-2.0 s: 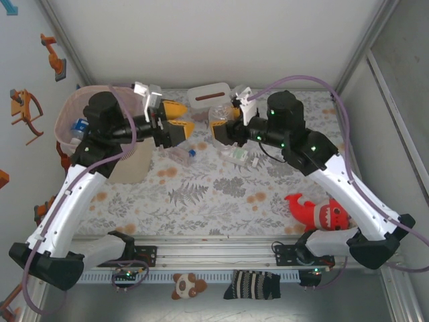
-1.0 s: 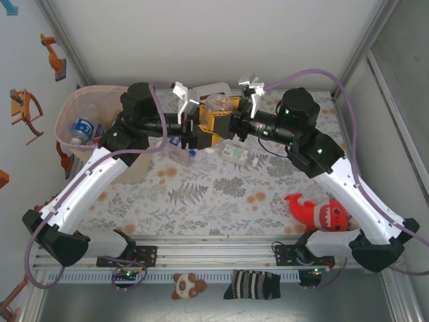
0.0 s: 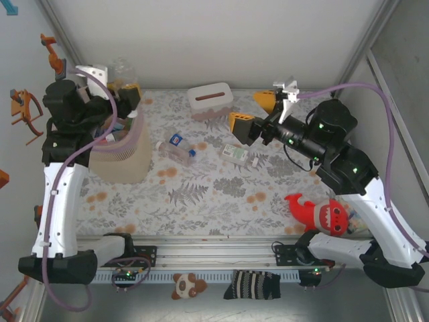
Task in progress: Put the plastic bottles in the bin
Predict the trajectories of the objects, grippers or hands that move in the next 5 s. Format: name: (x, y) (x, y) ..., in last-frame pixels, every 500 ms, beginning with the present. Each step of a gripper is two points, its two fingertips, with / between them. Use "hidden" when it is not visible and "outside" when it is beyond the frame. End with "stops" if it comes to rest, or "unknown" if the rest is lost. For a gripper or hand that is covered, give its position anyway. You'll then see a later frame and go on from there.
clear round plastic bottle: (125, 85) (117, 94) (109, 104) (114, 117) stops
robot's left gripper: (123, 81)/(138, 87) (100, 95)/(110, 88) (113, 110)/(121, 101) (101, 118)/(113, 104) (102, 100)/(110, 93) (124, 109)/(129, 106) (122, 113)/(127, 110) (103, 112)/(111, 109) (100, 127)/(108, 124) (100, 125)/(109, 121) (96, 115)/(107, 111)
robot's right gripper: (231, 114)/(253, 97) (230, 116)/(252, 99) (230, 119)/(252, 102) (233, 120)/(254, 103) (233, 120)/(254, 103) (233, 119)/(255, 103) (230, 118)/(254, 104) (226, 118)/(252, 107) (223, 126)/(248, 115) (229, 125)/(252, 115) (225, 151)/(241, 138)

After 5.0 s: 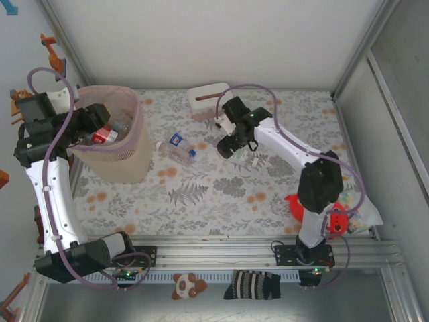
square bottle with green and white label: (239, 156) (239, 156) (239, 156) (239, 156) (234, 148) (227, 134) (229, 121) (229, 118) (227, 117) (219, 112) (157, 94)
robot's left gripper: (96, 115)/(107, 111) (100, 108)/(109, 104) (102, 109)/(111, 104) (112, 107)/(121, 103) (136, 101)/(145, 101) (166, 96)/(173, 105) (197, 105)/(201, 128) (228, 113)/(225, 138) (232, 117)/(230, 135) (225, 114)/(225, 130) (155, 90)/(165, 94)
robot's right gripper: (225, 151)/(240, 138) (222, 158)/(234, 141) (223, 162)/(232, 149) (222, 160)/(231, 149) (215, 143)/(226, 134) (213, 124)/(223, 114) (221, 111)/(227, 97) (222, 112)/(227, 98) (223, 113)/(227, 99) (228, 115)/(239, 95) (239, 119)/(255, 99)

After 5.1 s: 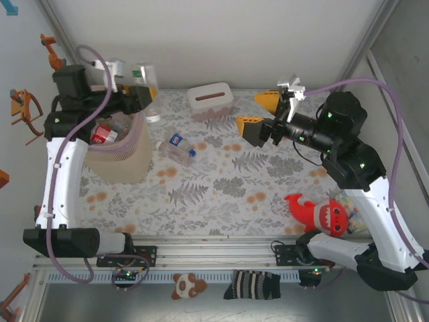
square bottle with green and white label: (147, 91) (116, 102) (117, 109) (120, 116) (123, 123) (123, 126) stops
bottle with red label: (103, 135) (103, 135) (102, 136) (101, 137) (100, 138) (95, 140) stops
robot's left gripper: (145, 90)/(155, 93) (109, 102)/(122, 98) (113, 119)/(129, 117) (107, 111)/(125, 110) (118, 110)/(126, 110) (123, 117)/(130, 116) (111, 112)/(122, 112) (107, 108)/(119, 108) (113, 107)/(124, 106) stops
robot's right gripper: (238, 119)/(254, 100) (236, 119)/(253, 100) (237, 119)/(253, 100) (237, 119)/(253, 100) (237, 119)/(253, 100) (237, 119)/(253, 100) (232, 117)/(249, 100) (210, 120)/(224, 110) (184, 149)/(196, 141) (176, 157)/(187, 148) (178, 162)/(188, 153)

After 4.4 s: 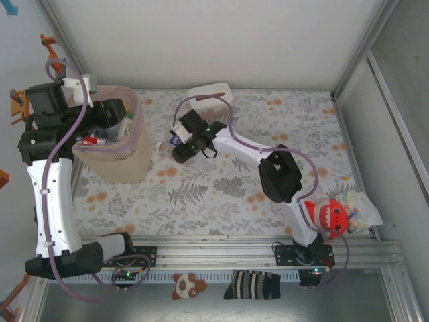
square bottle with purple grape label: (175, 154) (175, 153) (176, 153) (178, 142) (185, 116) (192, 99) (194, 98) (192, 96) (151, 85) (95, 91) (102, 96)
robot's left gripper: (113, 106)/(125, 105) (114, 106)/(125, 104) (113, 105)/(125, 104) (115, 102)/(127, 101) (134, 99)/(149, 98) (179, 96)/(191, 100) (189, 95)/(198, 97) (188, 93)/(197, 95) (142, 81)/(153, 79) (88, 89)/(99, 82) (95, 92)/(105, 88)
robot's right gripper: (176, 156)/(187, 147) (178, 162)/(188, 153) (181, 163)/(188, 157) (186, 155)/(193, 148) (194, 133)/(202, 126) (198, 122)/(208, 114) (199, 121)/(209, 114) (197, 124)/(214, 111) (210, 119)/(230, 105) (212, 123)/(231, 109) (211, 124)/(230, 110)

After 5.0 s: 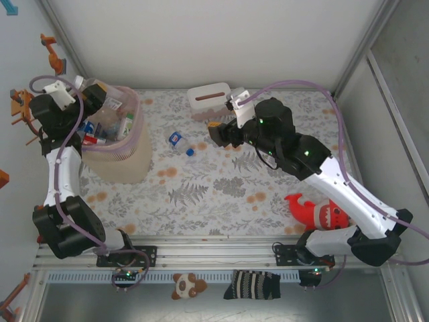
square bottle with purple grape label: (102, 96) (102, 100) (102, 104) (102, 108) (100, 112) (98, 118) (101, 119) (108, 117) stops
robot's left gripper: (95, 92)/(105, 88) (102, 92)/(113, 89) (95, 99)/(110, 93) (81, 99)/(101, 92) (75, 101)/(97, 94) (67, 99)/(92, 92) (88, 107)/(98, 103) (98, 119)/(107, 115) (101, 110)/(109, 106) (111, 105)/(120, 102) (121, 111)/(128, 108)
robot's right gripper: (211, 124)/(230, 110) (209, 125)/(228, 111) (209, 125)/(228, 111) (209, 125)/(228, 111) (209, 124)/(228, 111) (209, 124)/(228, 111) (208, 125)/(227, 111) (208, 125)/(227, 111) (209, 125)/(227, 112) (198, 129)/(216, 116) (193, 131)/(210, 119)

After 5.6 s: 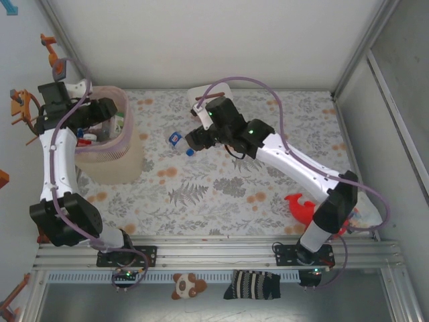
Pepsi bottle with blue cap: (179, 142) (179, 142) (179, 142) (178, 142) (186, 126) (196, 107) (206, 89) (204, 85) (203, 84) (203, 84) (186, 82)
robot's left gripper: (106, 110)/(115, 107) (112, 105)/(124, 101) (126, 108)/(138, 104) (125, 106)/(138, 103) (139, 103)/(152, 101) (157, 93)/(170, 89) (185, 86)/(198, 81) (196, 81)/(206, 77) (202, 83)/(211, 79) (204, 84)/(210, 81) (191, 85)/(200, 81)
robot's right gripper: (190, 137)/(206, 126) (189, 148)/(203, 138) (184, 151)/(196, 142) (187, 156)/(194, 151) (193, 155)/(198, 151) (203, 132)/(209, 129) (206, 117)/(211, 115) (203, 114)/(208, 113) (202, 113)/(207, 112) (202, 113)/(208, 112) (210, 116)/(224, 112)

